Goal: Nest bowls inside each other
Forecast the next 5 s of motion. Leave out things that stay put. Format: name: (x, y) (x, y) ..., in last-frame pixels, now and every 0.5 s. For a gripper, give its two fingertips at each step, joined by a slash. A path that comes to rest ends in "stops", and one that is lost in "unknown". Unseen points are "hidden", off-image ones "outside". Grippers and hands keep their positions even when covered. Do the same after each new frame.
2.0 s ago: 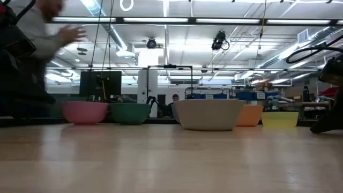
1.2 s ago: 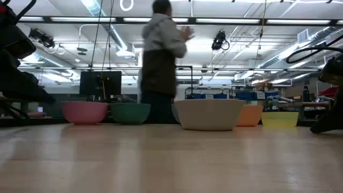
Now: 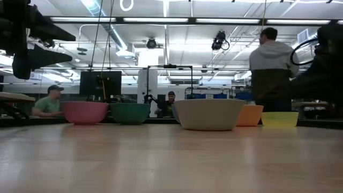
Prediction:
robot's left gripper: (72, 57)/(75, 38) (87, 26)/(84, 4) outside outside (94, 23)/outside (107, 35)/(100, 15) (119, 51)/(113, 36) (121, 55)/(115, 42) stops
robot's right gripper: (281, 85)/(283, 91) (251, 64)/(252, 69) (235, 41)/(235, 46) (217, 60)/(220, 64) (228, 69)/(231, 71) (227, 85)/(230, 86) (240, 89)/(242, 90) (243, 105)/(245, 105) (238, 106)/(239, 105) (237, 106)/(241, 104) (235, 113)/(238, 111)

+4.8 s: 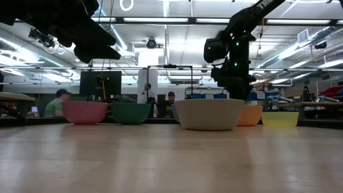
orange bowl: (242, 115) (233, 101) (224, 88) (217, 85) (215, 94) stops
yellow bowl: (280, 119) (282, 119) (285, 119) stops
robot's left gripper: (121, 56)/(116, 43) (120, 58)/(115, 45) (114, 72)/(113, 63) (117, 76)/(121, 69) (118, 77)/(121, 70) (117, 77)/(122, 74) (123, 70)/(131, 69) (117, 52)/(124, 52) (115, 47)/(121, 47) (114, 42)/(121, 40) (114, 42)/(121, 40)
robot's right gripper: (235, 109)/(240, 107) (239, 120)/(240, 119) (233, 99)/(233, 99) (200, 73)/(200, 73) (201, 95)/(203, 96) (177, 57)/(182, 60) (181, 71)/(184, 72) (194, 86)/(198, 88) (197, 94)/(201, 95) (200, 95)/(204, 96) (200, 95)/(200, 95)

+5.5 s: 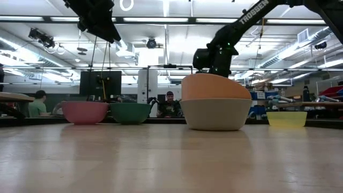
blue bowl: (199, 112) hidden hidden hidden hidden hidden hidden hidden hidden hidden (217, 73)
robot's left gripper: (114, 42)/(121, 40) (113, 44)/(119, 42) (111, 45)/(117, 44) (111, 45)/(118, 44) (111, 45)/(118, 44) (111, 45)/(118, 44) (111, 45)/(118, 44) (110, 47)/(116, 45) stops
robot's right gripper: (212, 112)/(212, 112) (229, 117)/(229, 117) (219, 110)/(219, 110) (211, 104)/(215, 105) (211, 104)/(214, 105) (211, 103)/(214, 104) (200, 94)/(204, 95) (207, 106)/(210, 106) (209, 106)/(210, 106) (196, 69)/(196, 69) (203, 61)/(203, 61)

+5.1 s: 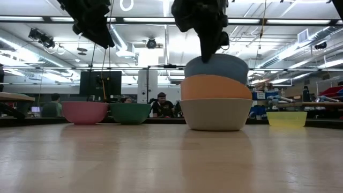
orange bowl: (216, 96) (216, 109) (216, 109) (216, 109) (216, 109) (216, 109) (216, 109) (216, 109) (239, 109) (245, 109) (209, 109)
blue bowl: (217, 73) (214, 91) (215, 105) (215, 105) (215, 105) (215, 105) (215, 105) (215, 105) (240, 105) (247, 105) (209, 101)
pink bowl: (85, 113) (85, 113) (85, 113) (85, 113) (91, 106) (98, 99) (105, 93) (156, 71) (202, 58) (232, 62) (203, 85)
green bowl: (130, 114) (130, 114) (130, 114) (130, 114) (133, 114) (136, 114) (138, 114) stops
beige bowl: (215, 114) (215, 114) (215, 114) (215, 114) (215, 114) (215, 114) (215, 114) (215, 114) (239, 114) (245, 114) (209, 114)
robot's left gripper: (108, 48)/(114, 47) (108, 48)/(115, 46) (112, 45)/(118, 43) (85, 80)/(92, 84) (86, 105)/(92, 111) (83, 112)/(85, 114) (113, 87)/(113, 87) (160, 43)/(160, 43) (210, 48)/(210, 47) (236, 42)/(236, 42) (204, 86)/(204, 86)
robot's right gripper: (205, 62)/(206, 63) (192, 62)/(196, 65) (153, 62)/(158, 67) (154, 41)/(158, 47) (184, 10)/(188, 14) (185, 11)/(189, 16) (191, 18)/(196, 22) (203, 10)/(207, 13) outside/(221, 4) outside/(228, 1) outside/(229, 1)

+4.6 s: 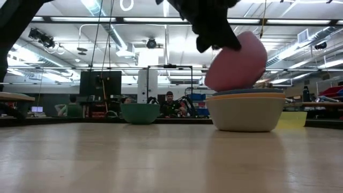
orange bowl: (245, 109) (200, 109) (196, 108) stops
blue bowl: (247, 105) (199, 100) (198, 102) (196, 105) (192, 105) stops
pink bowl: (237, 63) (195, 90) (197, 82) (194, 83) (190, 88) (191, 93) stops
green bowl: (140, 114) (140, 114) (140, 114) (140, 114) (140, 114) (140, 114) (140, 114) (140, 114) (140, 113) (139, 107) (152, 81)
beige bowl: (245, 114) (200, 114) (196, 114) (196, 114) stops
robot's left gripper: (239, 49)/(239, 49) (199, 86)/(199, 86) (207, 71)/(207, 71) (194, 78)/(194, 77) (192, 81)/(192, 81) (181, 70)/(181, 71) (151, 84)/(152, 87) (138, 92)/(139, 94) (137, 104)/(139, 107) (132, 118)/(132, 118) (155, 73)/(155, 73)
robot's right gripper: outside/(229, 1) outside/(229, 1) outside/(229, 1) outside/(230, 1) outside/(230, 1) outside/(230, 2) outside/(234, 0) outside outside outside outside

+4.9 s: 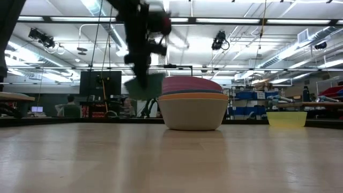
green bowl: (146, 87) (176, 56) (183, 71) (189, 75) (189, 75) (189, 79) (189, 81) (189, 85) (189, 90) stops
robot's left gripper: (145, 89)/(145, 89) (175, 55)/(175, 55) (181, 72)/(180, 72) (182, 51)/(179, 47) (195, 50)/(195, 43) (187, 80)/(188, 74) (198, 57)/(201, 53) (188, 77)/(191, 78) (186, 71)/(189, 73) (155, 19)/(158, 17) (136, 10)/(139, 5)
robot's right gripper: outside outside/(235, 1) outside/(235, 0) outside outside outside outside outside outside (284, 40)/(287, 44) (313, 79)/(320, 77)

